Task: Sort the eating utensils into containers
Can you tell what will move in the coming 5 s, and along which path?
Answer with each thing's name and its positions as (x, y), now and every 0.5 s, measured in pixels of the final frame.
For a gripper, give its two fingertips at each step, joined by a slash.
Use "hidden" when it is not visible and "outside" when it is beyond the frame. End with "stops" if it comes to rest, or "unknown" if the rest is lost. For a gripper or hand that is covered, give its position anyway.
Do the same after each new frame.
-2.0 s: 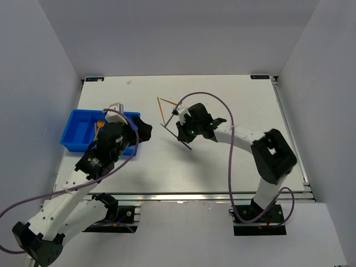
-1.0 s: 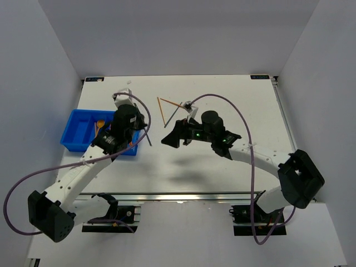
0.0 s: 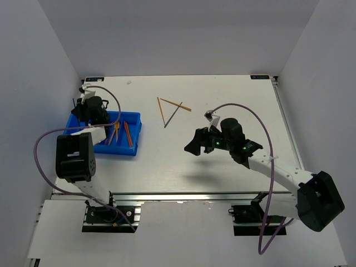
dark blue chopstick: (77, 114) hidden hidden hidden hidden hidden hidden hidden hidden (82, 131) (82, 131)
orange chopstick: (176, 105) (176, 105) (176, 105) (176, 105) (176, 105) (176, 105) (176, 105) (176, 103) (177, 94) (145, 106) (145, 106)
robot's left gripper: (72, 111)/(72, 111) (67, 125)/(71, 122) (48, 107)/(64, 95) (72, 120)/(89, 109) (89, 124)/(107, 116) (94, 123)/(112, 116) (97, 123)/(114, 117) (98, 123)/(115, 117) (125, 107)/(136, 101) (147, 105)/(152, 99) (145, 105)/(145, 105)
robot's right gripper: (185, 148)/(196, 143) (185, 147)/(196, 142) (182, 130)/(196, 128) (180, 114)/(191, 115) (175, 109)/(185, 108) (184, 103)/(190, 98) (185, 112)/(189, 107) (187, 109)/(187, 109) (185, 105)/(185, 105) (156, 121)/(156, 121) (154, 125)/(162, 119)

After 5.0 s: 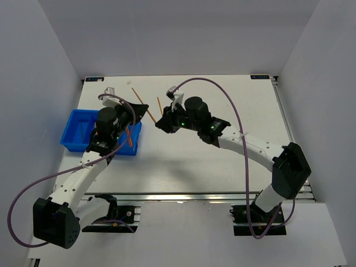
orange chopstick: (145, 106) hidden (69, 115) hidden hidden hidden hidden hidden hidden (81, 131) (81, 131)
dark blue chopstick: hidden (173, 115) (173, 115) (173, 115) (173, 115) (173, 115) (173, 115) (175, 115) (184, 119) (188, 129) (187, 143)
robot's left gripper: (146, 105)/(146, 105) (72, 111)/(72, 111) (68, 119)/(68, 119) (66, 123)/(73, 121) (71, 107)/(87, 100) (83, 123)/(101, 114) (94, 123)/(111, 116) (95, 123)/(112, 116) (99, 123)/(116, 117) (119, 126)/(134, 120) (154, 129)/(163, 123)
robot's right gripper: (156, 124)/(159, 121) (183, 128)/(197, 123) (188, 138)/(201, 132) (187, 136)/(200, 129) (179, 117)/(195, 116) (174, 116)/(186, 117) (171, 119)/(181, 120) (170, 118)/(177, 119) (186, 126)/(188, 126) (190, 132)/(190, 132) (191, 147)/(191, 147)

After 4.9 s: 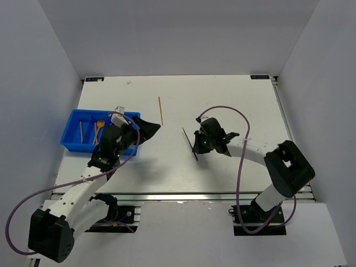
dark blue chopstick: (190, 144) (174, 135) (165, 136) hidden (68, 118) hidden hidden hidden hidden (82, 135) (82, 135)
robot's left gripper: (149, 130)/(159, 125) (169, 139)/(177, 134) (168, 130)/(168, 130) (81, 111)/(81, 111) (63, 120)/(63, 120) (64, 123)/(71, 121) (66, 107)/(82, 98) (95, 114)/(111, 105) (151, 92)/(165, 88) (157, 102)/(161, 101) (158, 102)/(161, 102)
robot's right gripper: (193, 150)/(193, 150) (179, 142)/(179, 142) (168, 145)/(173, 142) (185, 138)/(199, 135) (189, 144)/(203, 139) (188, 143)/(202, 139) (174, 125)/(189, 122) (169, 122)/(183, 119) (194, 131)/(211, 130) (199, 143)/(215, 141) (197, 143)/(213, 141)

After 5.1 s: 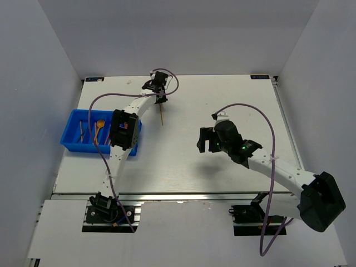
orange chopstick: (161, 111) (161, 114) (154, 120) (134, 108) hidden (68, 114) (72, 120) hidden hidden hidden hidden
robot's left gripper: (159, 103)/(161, 102) (161, 106)/(161, 106) (164, 107)/(164, 107) (107, 91)/(107, 91) (66, 111)/(66, 111) (66, 107)/(66, 107) (71, 115)/(71, 115) (75, 117)/(81, 117) (72, 120)/(83, 118) (89, 102)/(102, 99) (91, 109)/(102, 108)

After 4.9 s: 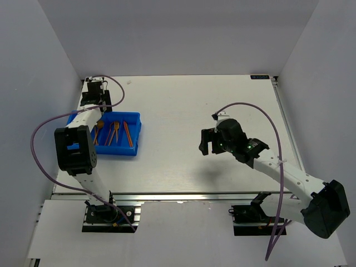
robot's left gripper: (91, 110)/(104, 108) (91, 109)/(100, 108) (94, 109)/(96, 109) (90, 108)/(92, 108) (82, 106)/(83, 106) (78, 107)/(78, 107) (77, 112)/(77, 112) (73, 121)/(78, 121) (65, 121)/(82, 119) (67, 117)/(83, 112) (66, 106)/(85, 95)

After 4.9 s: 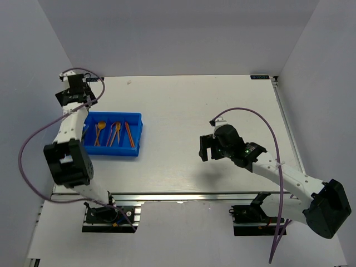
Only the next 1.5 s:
robot's left gripper: (70, 110)/(86, 102) (68, 129)/(89, 119) (75, 153)/(94, 142) (72, 156)/(91, 143)
robot's right gripper: (200, 153)/(216, 149) (228, 121)/(249, 120) (242, 146)/(261, 144) (241, 149)/(260, 147)

